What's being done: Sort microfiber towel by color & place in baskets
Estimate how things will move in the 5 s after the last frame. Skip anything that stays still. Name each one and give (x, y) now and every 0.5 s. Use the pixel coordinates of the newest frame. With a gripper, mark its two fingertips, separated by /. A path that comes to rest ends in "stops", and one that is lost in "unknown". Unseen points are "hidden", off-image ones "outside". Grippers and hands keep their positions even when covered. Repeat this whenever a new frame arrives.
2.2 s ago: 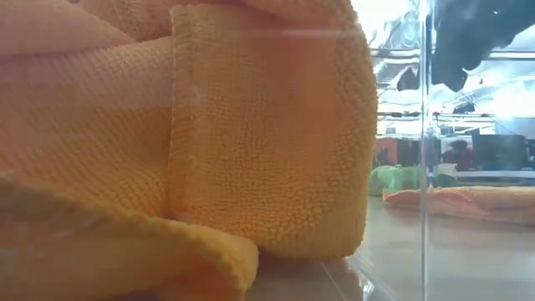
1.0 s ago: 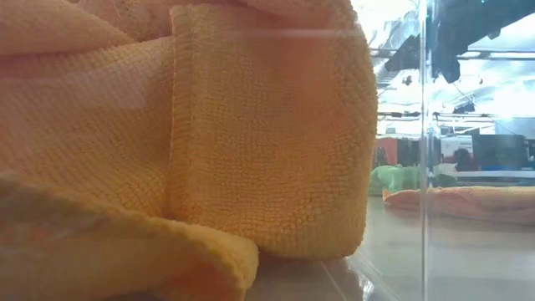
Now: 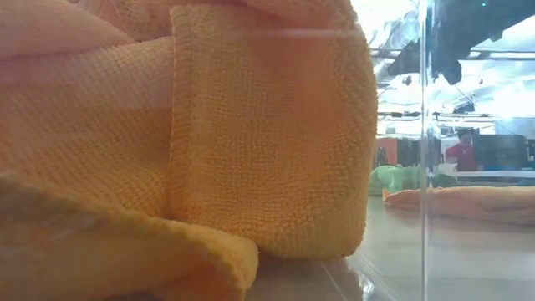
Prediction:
orange microfiber towel: (188, 134) (188, 134) (188, 134) (188, 134) (189, 137) (191, 143) (196, 147) (207, 144) (201, 145) (210, 144) (216, 144)
black robot gripper: (389, 73)/(453, 84) (391, 74)/(454, 86) (393, 75)/(455, 89) (395, 72)/(458, 91) (397, 71)/(460, 93) stops

